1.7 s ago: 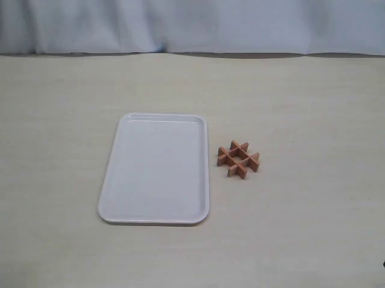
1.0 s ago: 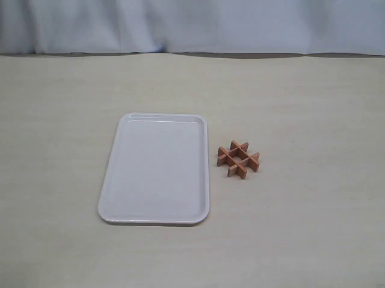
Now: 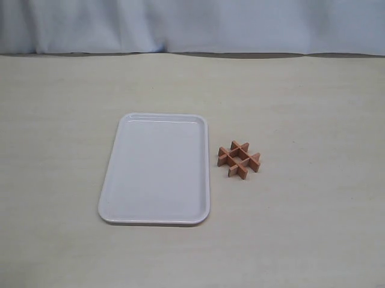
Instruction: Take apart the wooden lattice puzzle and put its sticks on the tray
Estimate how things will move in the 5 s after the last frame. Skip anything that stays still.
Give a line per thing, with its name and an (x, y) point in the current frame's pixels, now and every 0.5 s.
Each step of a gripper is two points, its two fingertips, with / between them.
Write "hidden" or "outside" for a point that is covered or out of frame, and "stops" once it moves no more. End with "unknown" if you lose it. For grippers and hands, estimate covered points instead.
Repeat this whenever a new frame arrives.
notched wooden stick: (245, 156) (245, 156) (245, 156) (245, 156) (244, 151) (244, 149) (244, 149) (244, 149) (246, 145) (225, 141) (188, 137)
notched wooden stick: (232, 163) (232, 163) (232, 163) (232, 163) (233, 159) (233, 157) (233, 157) (233, 157) (235, 153) stops
notched wooden stick: (244, 164) (244, 164) (244, 164) (244, 164) hidden (245, 158) (245, 158) (245, 158) (245, 155) stops
notched wooden stick: (233, 154) (233, 154) (233, 154) (233, 154) (232, 151) (232, 149) (232, 149) (232, 149) (234, 146) stops
robot's right gripper: outside outside (286, 150)/(288, 149) (246, 174)/(264, 164) (244, 174)/(260, 163) (243, 155)/(256, 147) (258, 153)/(270, 145) (254, 162)/(266, 154) (255, 156)/(258, 154) (264, 134)/(267, 132) (202, 122)/(205, 121)

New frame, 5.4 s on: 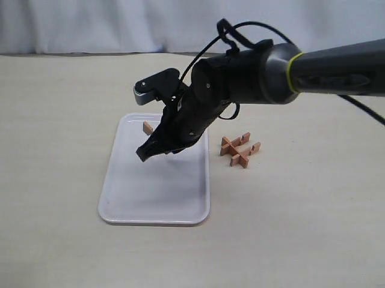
notched wooden stick: (158, 134) (157, 143) (156, 149) stops
notched wooden stick: (235, 152) (235, 152) (235, 152) (235, 152) (235, 152) (235, 152) (235, 152) (229, 141) (191, 92) (167, 121) (169, 129)
robot's right gripper: (165, 149)/(167, 147) (153, 150)/(172, 138) (187, 121)/(207, 104) (240, 172)/(260, 159) (228, 168)/(247, 156) (236, 164)/(252, 154) (239, 166)/(256, 157) (244, 165)/(247, 164) (196, 119)/(200, 117) (170, 139)/(174, 137) (181, 154)/(184, 153)

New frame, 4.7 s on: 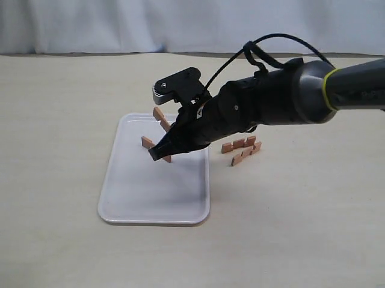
notched wooden stick: (166, 124) (171, 132) (175, 140) (179, 146) stops
robot's right gripper: (173, 143)/(176, 141) (179, 158)/(186, 154) (171, 160)/(195, 145) (191, 157)/(221, 135) (228, 161)/(269, 139) (232, 162)/(271, 144) (227, 163)/(263, 146) (225, 116)/(259, 99) (142, 121)/(176, 99) (148, 131)/(181, 117) (152, 136)/(185, 124)

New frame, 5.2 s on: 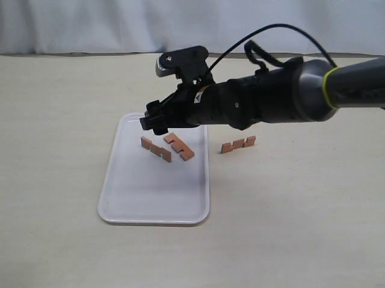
notched wooden stick: (156, 149) (152, 154) (151, 155) (151, 155) (151, 155) (151, 155) hidden hidden hidden (151, 155) (151, 155)
notched wooden stick: (238, 145) (238, 145) (238, 145) (238, 145) (238, 145) (238, 145) hidden hidden hidden (135, 183) (135, 183)
robot's right gripper: (148, 121)/(184, 108) (152, 122)/(189, 107) (202, 104)/(241, 85) (221, 149)/(267, 133) (213, 153)/(255, 137) (212, 155)/(253, 138) (217, 153)/(248, 141) (167, 122)/(202, 103) (111, 189)/(146, 159) (113, 180)/(154, 145) (170, 143)/(173, 141)

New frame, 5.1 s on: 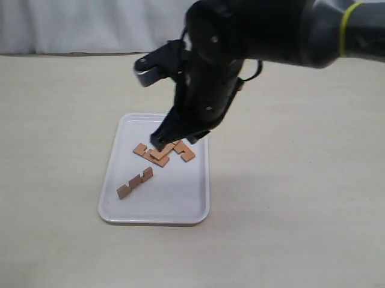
robot's right gripper: (190, 139)/(193, 137) (340, 158)/(344, 158) outside outside outside outside outside outside stops

